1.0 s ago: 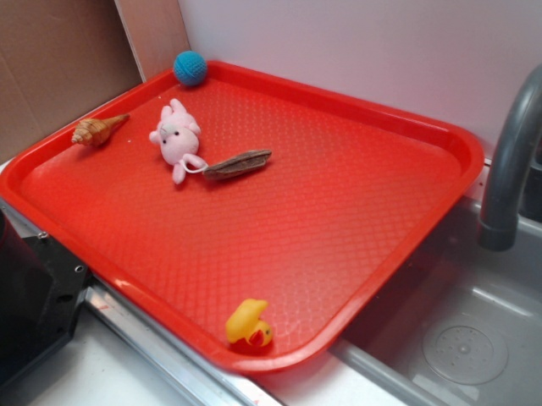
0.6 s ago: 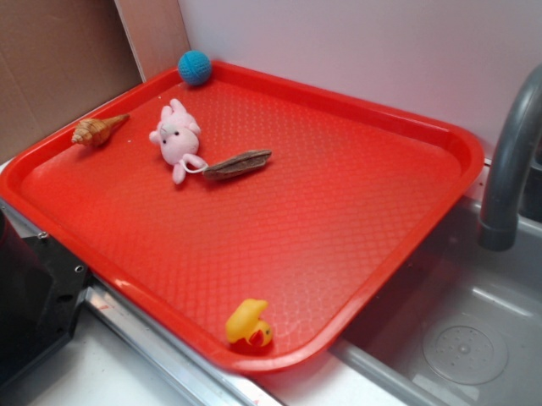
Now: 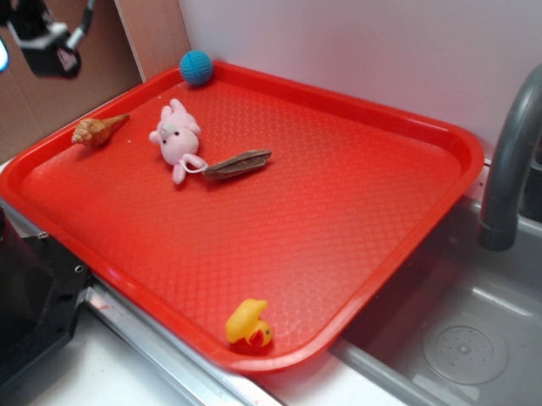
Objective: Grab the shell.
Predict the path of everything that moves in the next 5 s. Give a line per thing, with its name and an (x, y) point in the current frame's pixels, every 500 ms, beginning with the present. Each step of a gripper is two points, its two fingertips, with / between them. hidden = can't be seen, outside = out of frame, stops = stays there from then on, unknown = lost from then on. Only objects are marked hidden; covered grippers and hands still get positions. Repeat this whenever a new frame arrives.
brown spiral shell: (97, 131) (97, 131) (97, 131) (105, 127) (108, 123) (113, 119) stops
robot's right gripper: (10, 71)/(67, 77) (41, 124)/(91, 134) (73, 151)/(116, 163) (81, 140)/(119, 153) (92, 143)/(109, 149) (78, 92)/(90, 97) (69, 22)/(87, 27) (50, 82)/(93, 87) (45, 80)/(95, 86) (75, 110)/(125, 115) (91, 122)/(138, 130)

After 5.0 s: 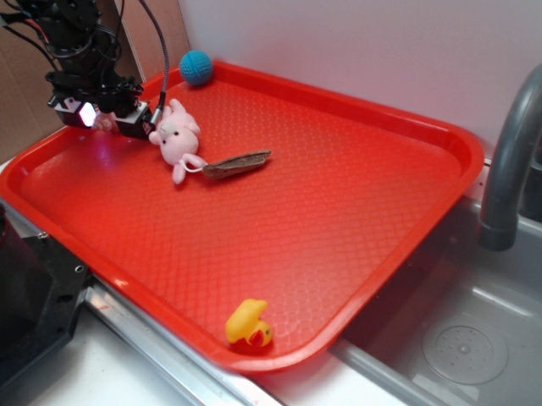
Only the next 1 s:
robot's right gripper: (91, 122)/(138, 130) (103, 119)/(139, 124) (105, 123)/(138, 128)

